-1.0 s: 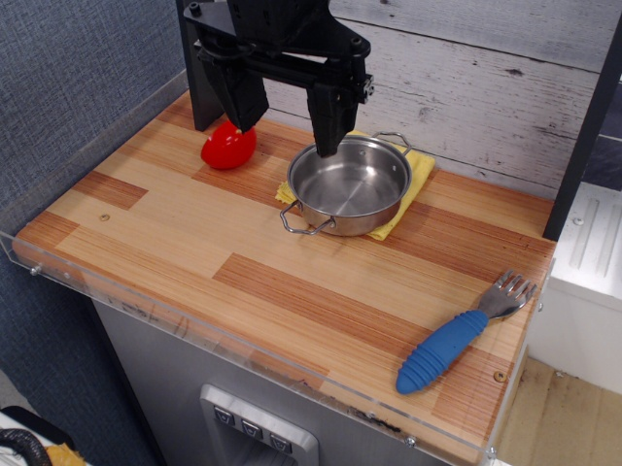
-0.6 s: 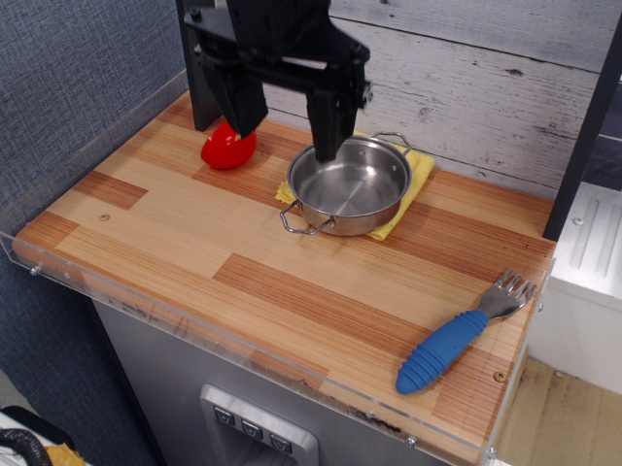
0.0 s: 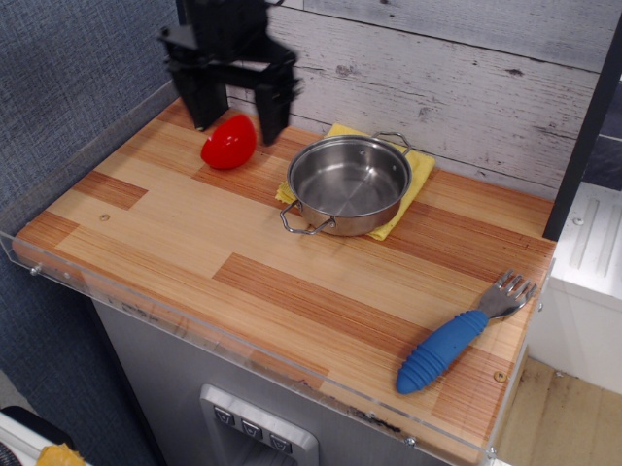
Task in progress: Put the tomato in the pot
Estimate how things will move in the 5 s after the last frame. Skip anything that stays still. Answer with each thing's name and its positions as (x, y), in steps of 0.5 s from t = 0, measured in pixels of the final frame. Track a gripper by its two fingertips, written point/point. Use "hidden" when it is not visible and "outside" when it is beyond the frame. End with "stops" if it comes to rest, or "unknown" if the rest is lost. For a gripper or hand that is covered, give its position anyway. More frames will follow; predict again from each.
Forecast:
red tomato half: (229, 143) (229, 143) (229, 143) (238, 146) (240, 151) (229, 68) (335, 60) (335, 147) (328, 200) (341, 206) (351, 214)
steel pot: (349, 184) (349, 184) (349, 184) (349, 184) (349, 184) (349, 184) (349, 184) (348, 185) (342, 185) (341, 195) (341, 197)
black gripper: (201, 128)/(269, 143) (204, 133)/(261, 148) (206, 113)/(261, 127) (219, 148)/(268, 165) (223, 162)/(261, 174) (208, 79)/(257, 89) (312, 76)/(368, 84) (312, 159)/(363, 172) (305, 212)/(353, 226) (301, 170)/(363, 183) (235, 53)/(322, 62)

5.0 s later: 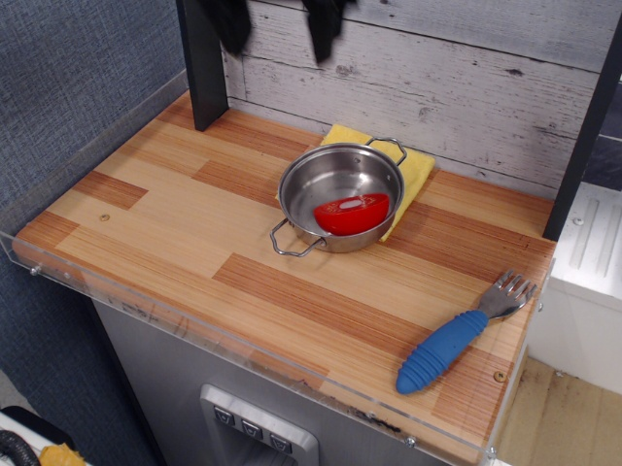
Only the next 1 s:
black gripper: (235, 53)/(322, 62) (167, 101)/(256, 112) (173, 130)/(251, 151)

